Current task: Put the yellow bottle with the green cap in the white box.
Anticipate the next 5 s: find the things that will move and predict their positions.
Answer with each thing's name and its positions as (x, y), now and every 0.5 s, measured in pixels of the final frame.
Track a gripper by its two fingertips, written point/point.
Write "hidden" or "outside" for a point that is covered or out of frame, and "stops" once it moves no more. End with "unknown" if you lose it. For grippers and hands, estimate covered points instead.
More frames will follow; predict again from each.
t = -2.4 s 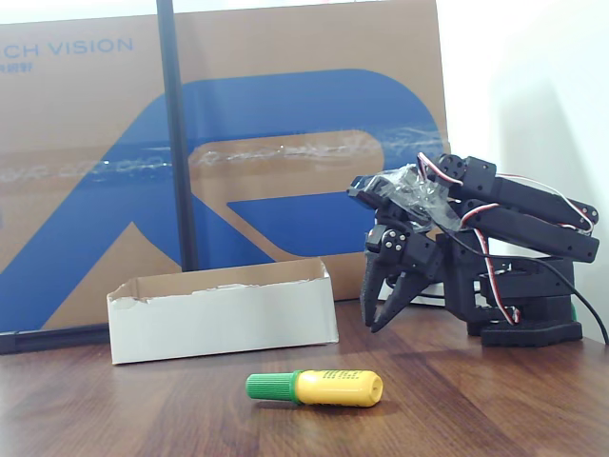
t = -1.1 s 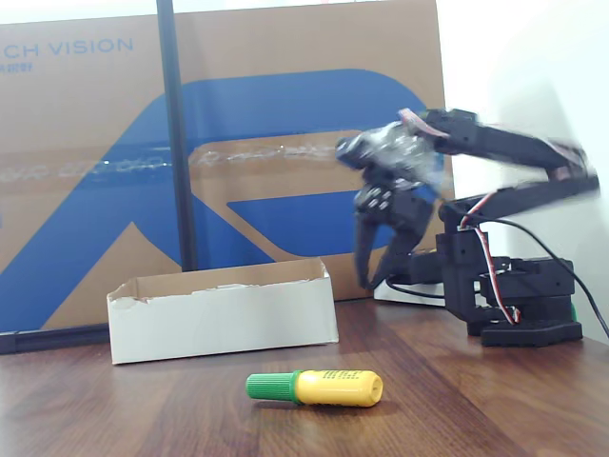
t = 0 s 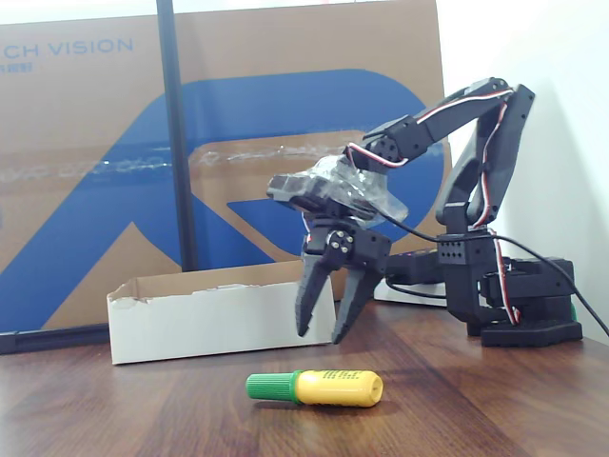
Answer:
yellow bottle with green cap: (315, 388) (315, 388) (315, 388) (315, 388) (310, 390) (304, 391) stops
black robot gripper: (302, 335)/(335, 343) (312, 347)/(346, 352) (319, 356)/(354, 359) (317, 357)/(352, 360) (319, 363)/(355, 365) (321, 370)/(360, 370) (322, 376)/(365, 375) (321, 374)/(366, 374) (313, 374)/(363, 375) (305, 373)/(360, 377) (308, 381)/(362, 380)

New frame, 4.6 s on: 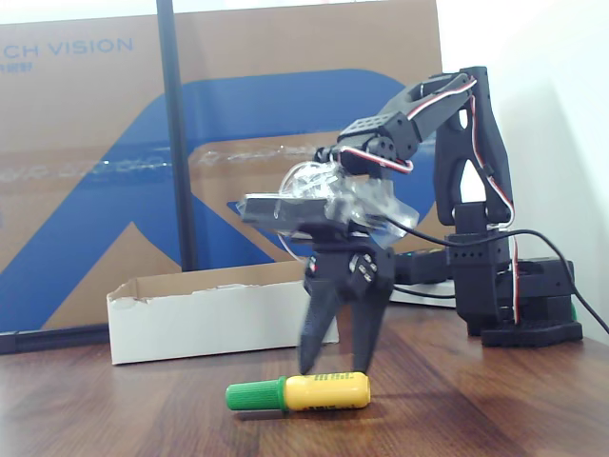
yellow bottle with green cap: (299, 392) (300, 389) (302, 386) (298, 386) (295, 387) (291, 387) (287, 387) (283, 387) (278, 386) (266, 381) (253, 376)
black robot gripper: (304, 373)/(360, 377) (310, 383)/(362, 381) (316, 392)/(364, 385) (310, 379)/(358, 375) (303, 366)/(353, 366) (305, 368)/(352, 366) (312, 379)/(356, 373) (304, 381)/(352, 375) (297, 382)/(348, 378) (277, 372)/(333, 371) (255, 358)/(314, 362)

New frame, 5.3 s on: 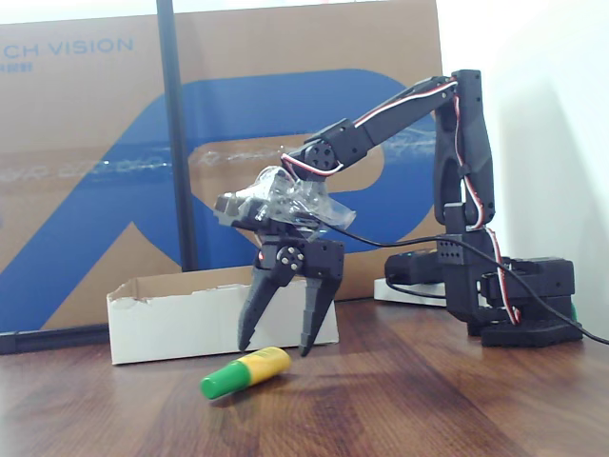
yellow bottle with green cap: (245, 372) (256, 373) (267, 373) (274, 374) (262, 378) (253, 381) (255, 382) (258, 382) (263, 383) (277, 385) (290, 387)
black robot gripper: (242, 350)/(304, 356) (244, 356)/(307, 357) (246, 361)/(310, 358) (246, 364)/(310, 359) (233, 354)/(297, 357) (221, 349)/(286, 356) (210, 367)/(282, 363) (221, 372)/(290, 366) (233, 377)/(299, 369) (246, 374)/(307, 368) (258, 373)/(316, 368)

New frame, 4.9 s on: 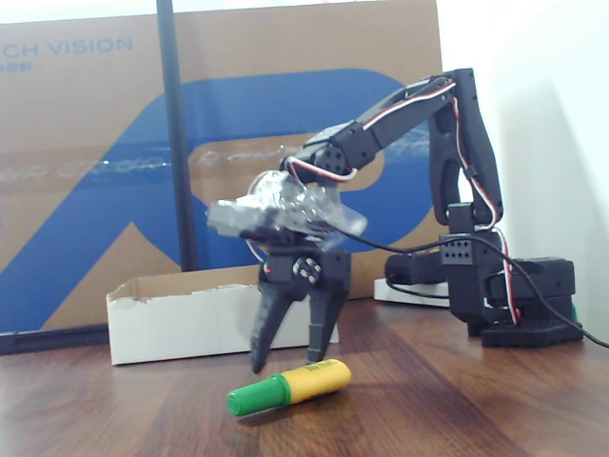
yellow bottle with green cap: (289, 387) (293, 388) (296, 389) (323, 390) (355, 392) (383, 391) (403, 388) stops
black robot gripper: (256, 372)/(314, 368) (265, 377)/(322, 370) (275, 382)/(330, 373) (300, 384)/(346, 371) (328, 385)/(365, 369) (355, 378)/(378, 365) (380, 366)/(387, 360) (402, 360)/(402, 349) (440, 350)/(423, 333) (476, 341)/(442, 318) (485, 339)/(442, 315)

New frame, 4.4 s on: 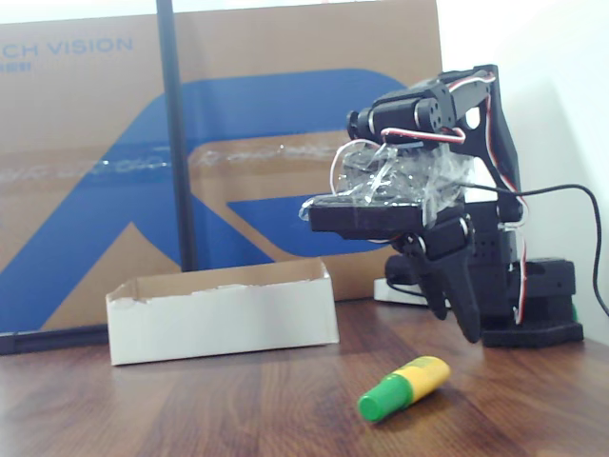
black robot gripper: (474, 342)/(442, 319) (483, 340)/(442, 315) (493, 337)/(442, 312) (424, 342)/(397, 324) (336, 349)/(341, 340) (359, 355)/(351, 347) (409, 360)/(378, 351) (430, 362)/(390, 352) (431, 366)/(393, 353) (430, 376)/(399, 360) (429, 385)/(404, 367)

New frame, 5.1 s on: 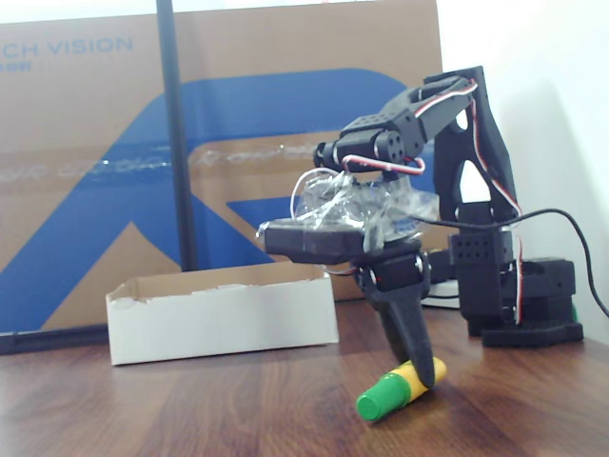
yellow bottle with green cap: (402, 389) (396, 387) (390, 385) (383, 385) (374, 386) stops
black robot gripper: (429, 387)/(405, 368) (424, 382)/(405, 363) (420, 377)/(405, 358) (412, 374)/(403, 354) (404, 372)/(401, 350) (400, 373)/(400, 350) (413, 386)/(409, 365) (389, 371)/(398, 347) (380, 368)/(393, 344) (369, 372)/(385, 349) (353, 374)/(374, 352)

